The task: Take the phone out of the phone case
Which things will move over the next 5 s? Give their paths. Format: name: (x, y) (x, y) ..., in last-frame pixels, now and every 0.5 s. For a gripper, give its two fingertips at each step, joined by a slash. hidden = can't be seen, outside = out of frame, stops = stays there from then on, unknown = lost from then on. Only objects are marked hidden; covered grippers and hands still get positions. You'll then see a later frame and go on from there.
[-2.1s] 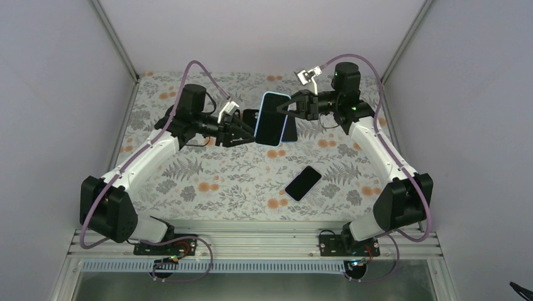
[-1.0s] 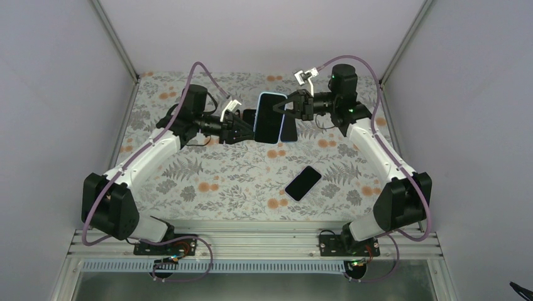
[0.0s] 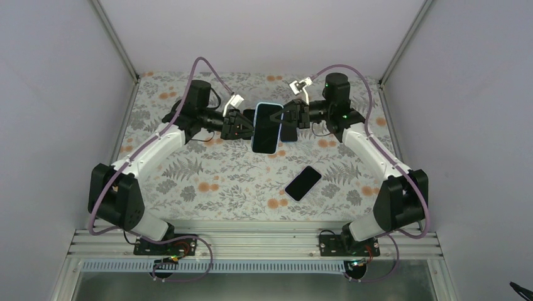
light blue phone case: (266, 128) (266, 127) (266, 125) (258, 119) (248, 113) (239, 114) (235, 115) stops
black phone with teal edges: (266, 128) (266, 127) (266, 125) (258, 119) (248, 113) (240, 113) (236, 114) stops
robot's left gripper: (259, 129)/(259, 132) (262, 129)/(261, 130) (260, 126)/(260, 127) (254, 116)/(254, 116) (241, 115)/(242, 114) (234, 116)/(236, 114) stops
robot's right gripper: (269, 119)/(268, 119) (268, 120)/(268, 120) (267, 118)/(266, 117) (268, 111)/(272, 106) (259, 114)/(275, 101) (240, 125)/(258, 108) (235, 128)/(250, 114) (237, 125)/(251, 112) (240, 123)/(251, 111) (243, 120)/(244, 119) (245, 119)/(246, 118)

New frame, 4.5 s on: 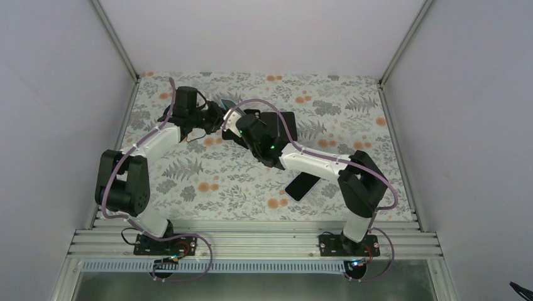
light blue phone case: (233, 117) (234, 117) (234, 116) (231, 114) (222, 113) (214, 116) (211, 118) (210, 120) stops
black phone with teal edges: (235, 116) (236, 116) (254, 94) (270, 75) (273, 74) (272, 77) stops
robot's left gripper: (232, 117)/(233, 115) (233, 117)/(234, 115) (234, 115)/(235, 114) (228, 119)/(230, 118) (215, 113)/(216, 113) (206, 120)/(208, 120) (205, 121)/(206, 120) (204, 124)/(205, 123) (204, 125)/(206, 125) (203, 124)/(208, 123) (194, 125)/(206, 123)
robot's right gripper: (243, 120)/(244, 119) (245, 119)/(246, 118) (249, 115)/(250, 114) (278, 90)/(279, 89) (284, 88)/(285, 88) stops

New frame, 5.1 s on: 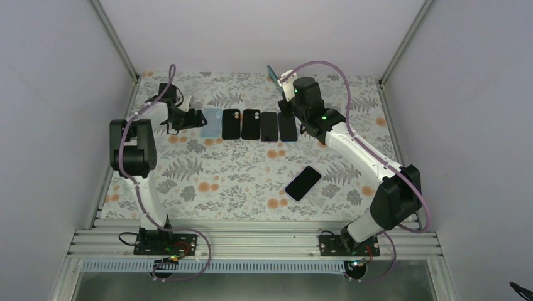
black phone with teal edges: (275, 79) (272, 74) (264, 85) (261, 92) (257, 99) (254, 104) (252, 106) (250, 107) (248, 109) (247, 114) (249, 120)
robot's left gripper: (191, 125)/(207, 123) (193, 84)/(210, 83) (211, 80)/(219, 78) (227, 97)/(231, 91) (234, 102)/(237, 96) (236, 101)/(237, 96) (238, 102)/(238, 100) (239, 103)/(239, 103) (233, 100)/(233, 100) (233, 103)/(233, 103) (237, 109)/(237, 109)
robot's right gripper: (285, 92)/(286, 92) (284, 89)/(285, 88) (274, 97)/(274, 96) (266, 113)/(267, 112) (264, 113)/(265, 113) (259, 121)/(260, 120) (257, 124)/(257, 124) (256, 128)/(258, 123) (251, 135)/(260, 116) (249, 140)/(262, 114) (258, 130)/(272, 107)

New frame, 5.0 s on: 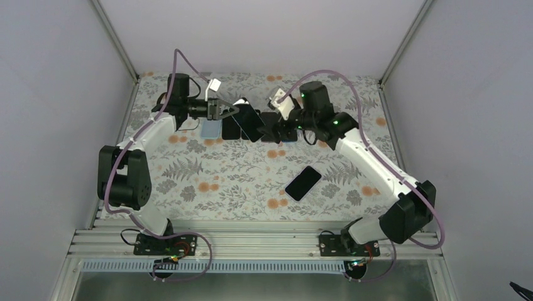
black phone with teal edges: (249, 121) (255, 126) (260, 131) (270, 128) (280, 122) (302, 123) (312, 120) (311, 122) (310, 124) stops
robot's left gripper: (238, 109)/(238, 110) (246, 115)/(246, 115) (251, 119)/(251, 120) (253, 116)/(252, 122) (252, 108)/(253, 122) stops
robot's right gripper: (258, 129)/(272, 106) (261, 135)/(268, 125) (261, 135)/(264, 130) (263, 133)/(264, 132) (280, 125)/(281, 124) (305, 123)/(306, 123) (314, 121)/(315, 122) (312, 124)/(313, 124) (311, 125)/(312, 125) stops

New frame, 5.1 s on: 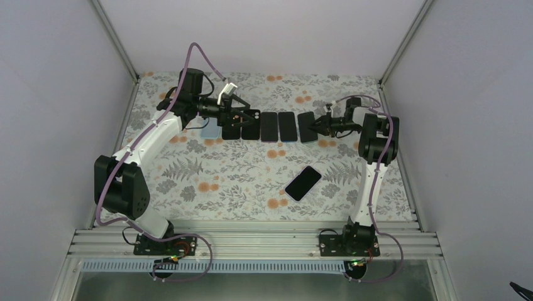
robot's left gripper: (250, 107)/(253, 121) (250, 106)/(253, 120) (250, 105)/(254, 119) (248, 104)/(254, 117) (248, 104)/(254, 117) (247, 104)/(254, 117) (258, 115)/(268, 132) (288, 160)/(295, 183) (300, 176)/(304, 201) (303, 179)/(306, 205) (292, 167)/(298, 192)
robot's right gripper: (309, 126)/(310, 128) (308, 126)/(309, 127) (308, 121)/(311, 128) (306, 116)/(314, 128) (305, 118)/(316, 127) (309, 124)/(324, 126) (314, 122)/(331, 120) (321, 115)/(338, 115) stops

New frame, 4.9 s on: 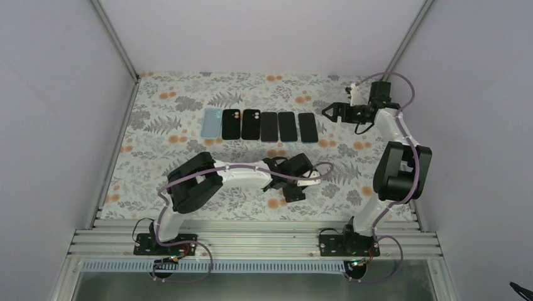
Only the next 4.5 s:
black phone in lilac case: (303, 183) (301, 178) (300, 177) (293, 176) (292, 170) (292, 160) (294, 147) (295, 144) (294, 141) (292, 137)
robot's left gripper: (297, 170)/(301, 195) (295, 166)/(302, 189) (294, 168)/(300, 187) (287, 169)/(293, 187) (284, 159)/(290, 178) (282, 147)/(291, 166) (282, 136)/(293, 154) (285, 134)/(296, 151) (282, 126)/(296, 149) (270, 121)/(278, 142)
robot's right gripper: (323, 112)/(340, 114) (324, 113)/(341, 114) (326, 112)/(342, 115) (325, 112)/(341, 114) (318, 126)/(328, 130) (314, 133)/(319, 137) (304, 137)/(306, 140) (302, 136)/(302, 137) (303, 133)/(303, 133) (302, 132)/(303, 132)

